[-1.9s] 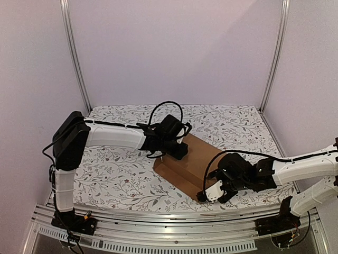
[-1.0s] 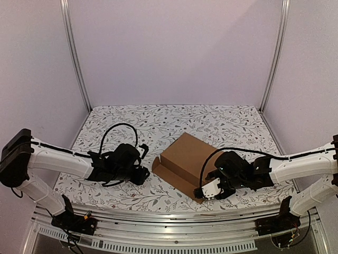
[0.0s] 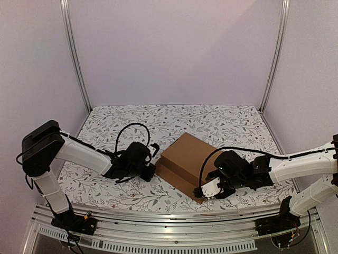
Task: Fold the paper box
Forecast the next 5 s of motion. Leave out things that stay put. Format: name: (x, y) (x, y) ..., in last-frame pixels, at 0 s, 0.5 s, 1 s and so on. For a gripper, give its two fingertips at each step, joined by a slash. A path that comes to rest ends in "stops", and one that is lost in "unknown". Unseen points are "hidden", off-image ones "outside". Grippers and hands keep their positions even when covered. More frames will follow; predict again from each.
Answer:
robot's left gripper: (153, 168)/(154, 169) (153, 166)/(154, 167) (155, 163)/(156, 164) (156, 162)/(156, 162) (156, 160)/(156, 160) (158, 159)/(158, 159) (159, 158)/(159, 158) (162, 155)/(162, 155) (162, 156)/(162, 156) (154, 150)/(161, 156) (160, 154)/(166, 158)
robot's right gripper: (211, 191)/(207, 179) (211, 191)/(207, 179) (210, 191)/(206, 179) (210, 191)/(206, 179) (210, 191)/(206, 179) (210, 192)/(205, 180) (210, 192)/(206, 180) (210, 192)/(206, 179) (212, 195)/(207, 180) (217, 165)/(216, 145) (218, 153)/(224, 145)

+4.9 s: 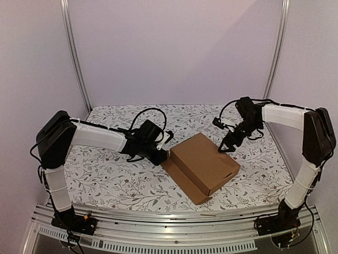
brown cardboard box: (200, 167) (190, 173) (183, 176) (183, 176) (183, 176) (183, 176) (184, 177) (186, 178) stops
robot's left gripper: (160, 154)/(166, 158) (150, 160)/(155, 164) (138, 161)/(145, 167) (145, 159)/(150, 163) (146, 165)/(149, 169) (142, 160)/(146, 162) (146, 165)/(146, 165) (148, 174)/(150, 175) stops
robot's right gripper: (219, 151)/(225, 142) (210, 162)/(215, 156) (213, 146)/(219, 132) (230, 138)/(233, 125) (232, 158)/(232, 146) (233, 158)/(231, 146) (228, 169)/(226, 156) (217, 200)/(207, 184) (218, 206)/(207, 190) (217, 210)/(204, 190) (216, 212)/(204, 193)

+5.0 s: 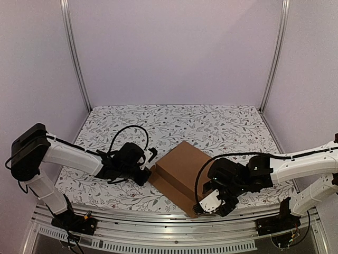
robot's right gripper: (215, 211)/(204, 193) (208, 205)/(202, 189) (209, 206)/(203, 191) stops

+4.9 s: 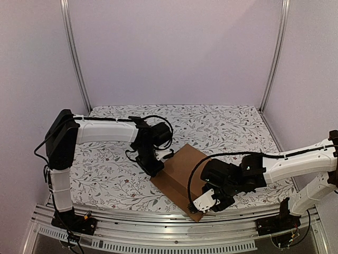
brown cardboard box: (191, 180) (191, 180) (191, 180) (191, 180) (190, 180) (191, 180) (196, 179) (196, 179) (196, 179) (199, 174) (205, 164)
robot's left gripper: (154, 177)/(155, 177) (155, 176)/(155, 177) (155, 176)/(155, 176) (155, 176)/(156, 177) (152, 165)/(157, 169) (146, 175)/(156, 182) (157, 189)/(170, 192) (157, 196)/(170, 198) (171, 192)/(182, 195) (179, 179)/(187, 183) (180, 157)/(188, 162)
robot's right gripper: (210, 207)/(204, 195) (211, 207)/(204, 195) (212, 209)/(204, 195) (211, 208)/(204, 195) (211, 207)/(204, 195) (211, 208)/(204, 194) (222, 204)/(215, 188) (226, 166)/(226, 151) (231, 161)/(234, 151) (232, 165)/(235, 155) (235, 170)/(237, 160)

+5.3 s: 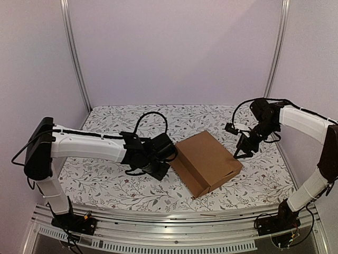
robot's left gripper: (155, 167)/(164, 172) (161, 179)/(168, 184) (174, 177)/(179, 183) (177, 175)/(181, 181) (178, 169)/(183, 175) (171, 182)/(175, 187) (175, 179)/(179, 185) (177, 176)/(181, 181) (183, 171)/(187, 177) (184, 175)/(187, 180) (192, 191)/(194, 196)
robot's right gripper: (235, 157)/(238, 148) (228, 154)/(232, 147) (226, 157)/(230, 151) (225, 158)/(228, 153) (224, 160)/(227, 154) (224, 160)/(227, 155) (223, 161)/(226, 156) (224, 160)/(227, 155) (224, 161)/(227, 156) (223, 161)/(226, 156) (223, 163)/(226, 159)

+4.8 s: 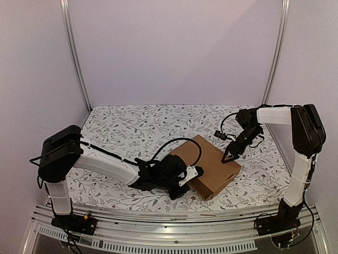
robot's left gripper: (187, 184)/(189, 190) (194, 189)/(197, 195) (188, 172)/(192, 177) (179, 180)/(183, 184) (199, 194)/(201, 196) (202, 190)/(203, 192) (203, 198)/(205, 199) (214, 198)/(215, 199) (221, 194)/(222, 195) (207, 195)/(210, 199) (151, 175)/(155, 179)
robot's right gripper: (223, 162)/(226, 158) (223, 163)/(226, 159) (223, 159)/(226, 155) (222, 162)/(225, 158) (222, 163)/(225, 159) (223, 161)/(226, 158) (223, 161)/(226, 158) (223, 161)/(226, 158) (223, 159)/(225, 156) (225, 158)/(229, 155) (215, 138)/(220, 134)

